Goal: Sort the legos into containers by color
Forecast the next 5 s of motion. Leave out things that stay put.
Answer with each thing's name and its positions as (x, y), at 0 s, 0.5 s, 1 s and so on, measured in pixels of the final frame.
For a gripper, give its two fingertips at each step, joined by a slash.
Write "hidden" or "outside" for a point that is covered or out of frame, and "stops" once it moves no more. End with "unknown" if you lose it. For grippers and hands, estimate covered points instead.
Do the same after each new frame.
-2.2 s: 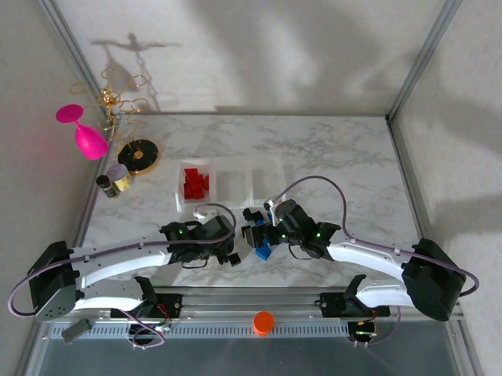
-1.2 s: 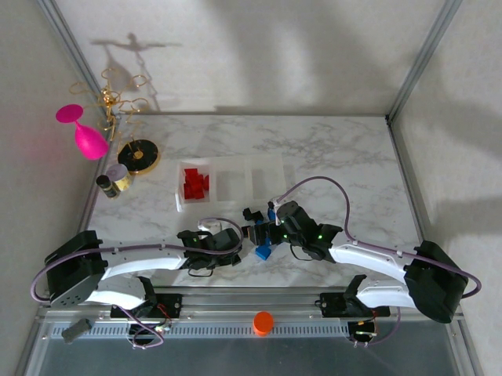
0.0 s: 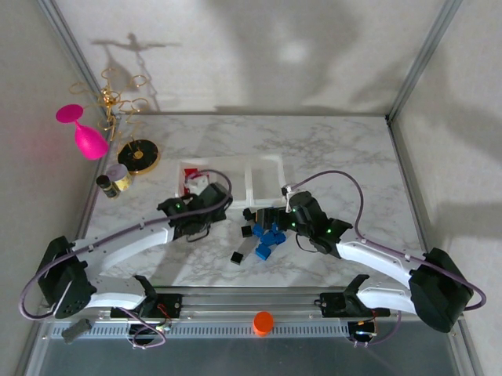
robot's left gripper: (208, 208)/(216, 205) (214, 174)/(223, 172) (221, 174)/(234, 172) (221, 172)/(237, 169) (220, 214)/(239, 213) (221, 247)/(240, 249) (228, 255)/(246, 257) (233, 255)/(243, 257) (232, 246)/(241, 247) (220, 186)/(229, 184) (224, 173)/(233, 171)
robot's right gripper: (260, 213)/(283, 210) (263, 207)/(286, 206) (262, 205)/(285, 204) (262, 206)/(285, 205) (261, 215)/(282, 212) (262, 231)/(283, 227) (264, 229)/(285, 226) (264, 228)/(286, 225) (262, 224)/(284, 221) (260, 211)/(282, 208) (263, 200)/(286, 199)

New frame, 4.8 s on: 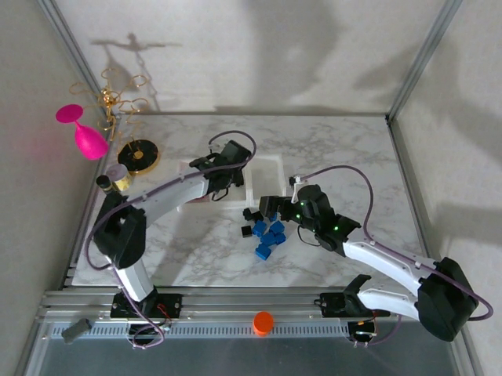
robot's left gripper: (223, 171)/(232, 170) (222, 173)/(237, 171) (221, 181)/(237, 179) (231, 215)/(248, 214) (238, 225)/(254, 225) (238, 232)/(253, 231) (240, 231)/(249, 231) (240, 229)/(247, 228) (231, 198)/(237, 197) (225, 171)/(231, 170) (220, 169)/(233, 166)
robot's right gripper: (262, 199)/(285, 199) (265, 197)/(288, 198) (266, 200)/(290, 200) (268, 208)/(292, 207) (269, 209)/(292, 208) (269, 209)/(292, 208) (268, 209)/(292, 208) (267, 209)/(290, 207) (261, 205)/(283, 204) (259, 200)/(281, 200) (264, 193)/(287, 194)

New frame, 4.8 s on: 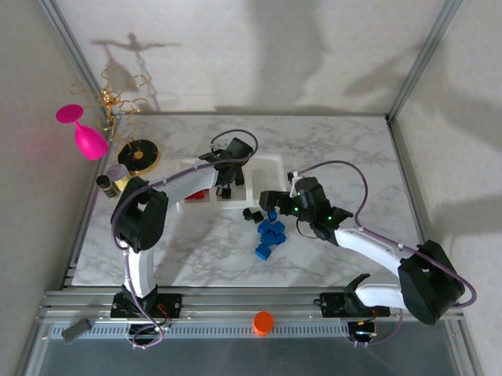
black lego brick: (248, 214) (248, 214) hidden hidden hidden hidden hidden hidden hidden hidden (224, 184)
robot's left gripper: (219, 172)/(231, 169) (225, 173)/(239, 170) (237, 205)/(253, 201) (240, 214)/(256, 210) (240, 213)/(252, 210) (243, 213)/(249, 212) (237, 203)/(243, 201) (225, 173)/(231, 171) (223, 172)/(235, 170) (232, 185)/(246, 182) (246, 209)/(262, 206)
robot's right gripper: (262, 196)/(285, 197) (266, 193)/(289, 194) (273, 207)/(295, 210) (275, 209)/(297, 212) (274, 206)/(296, 209) (273, 205)/(295, 208) (273, 205)/(295, 207) (271, 203)/(293, 206) (273, 202)/(295, 204) (275, 203)/(297, 206) (278, 207)/(300, 211)

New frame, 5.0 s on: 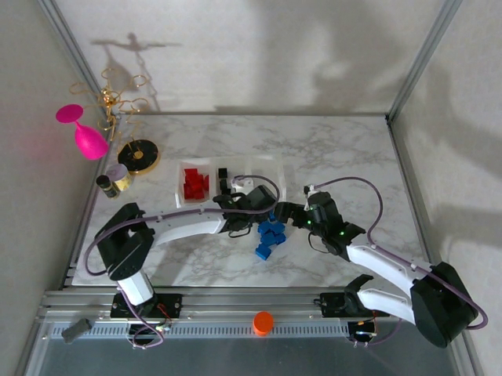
robot's left gripper: (246, 210)/(262, 207) (252, 214)/(268, 210) (252, 215)/(268, 212) (252, 215)/(264, 212) (254, 214)/(260, 213) (251, 208)/(257, 207) (232, 178)/(239, 176) (226, 176)/(240, 172) (213, 193)/(241, 187) (208, 211)/(236, 208) (212, 209)/(239, 206)
robot's right gripper: (278, 207)/(300, 211) (284, 205)/(307, 209) (288, 204)/(310, 208) (288, 204)/(310, 209) (287, 205)/(310, 210) (284, 200)/(308, 202) (276, 202)/(299, 204) (275, 200)/(299, 201) (269, 201)/(292, 198) (270, 211)/(285, 208) (271, 211)/(280, 209)

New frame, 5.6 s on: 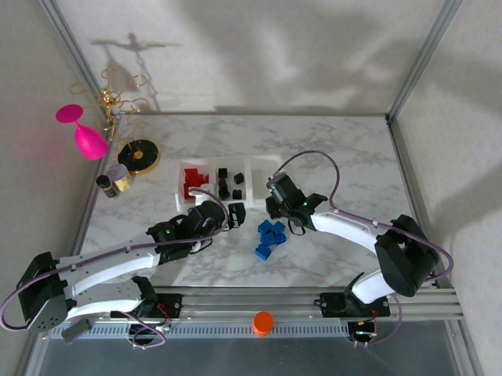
robot's left gripper: (211, 207)/(239, 205) (208, 189)/(236, 184) (204, 187)/(232, 182) (204, 185)/(231, 180) (210, 200)/(236, 196) (209, 211)/(234, 204) (206, 211)/(231, 204) (206, 212)/(231, 204) (205, 207)/(231, 199) (199, 194)/(226, 185) (195, 192)/(222, 182)
robot's right gripper: (272, 204)/(277, 203) (261, 179)/(267, 177) (259, 167)/(266, 165) (257, 160)/(268, 158) (262, 191)/(277, 187) (257, 225)/(274, 217) (253, 227)/(269, 217) (255, 230)/(266, 222) (251, 215)/(261, 208) (256, 182)/(267, 179) (255, 174)/(269, 171)

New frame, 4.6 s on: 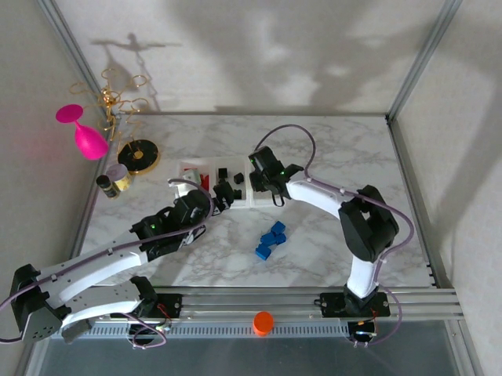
blue lego brick: (278, 228) (278, 228) (278, 228) hidden hidden hidden hidden hidden hidden (268, 189) hidden
robot's left gripper: (198, 193)/(225, 184) (195, 192)/(222, 182) (197, 196)/(223, 187) (207, 210)/(233, 204) (209, 215)/(234, 210) (209, 216)/(235, 211) (210, 216)/(236, 210) (208, 209)/(234, 203) (199, 196)/(226, 188) (196, 195)/(223, 187) (203, 199)/(229, 193)
robot's right gripper: (257, 180)/(268, 177) (255, 174)/(270, 170) (262, 171)/(280, 168) (270, 206)/(290, 202) (269, 227)/(289, 222) (274, 227)/(291, 224) (278, 227)/(290, 225) (272, 211)/(285, 209) (261, 180)/(274, 178) (255, 176)/(271, 173) (262, 180)/(280, 177)

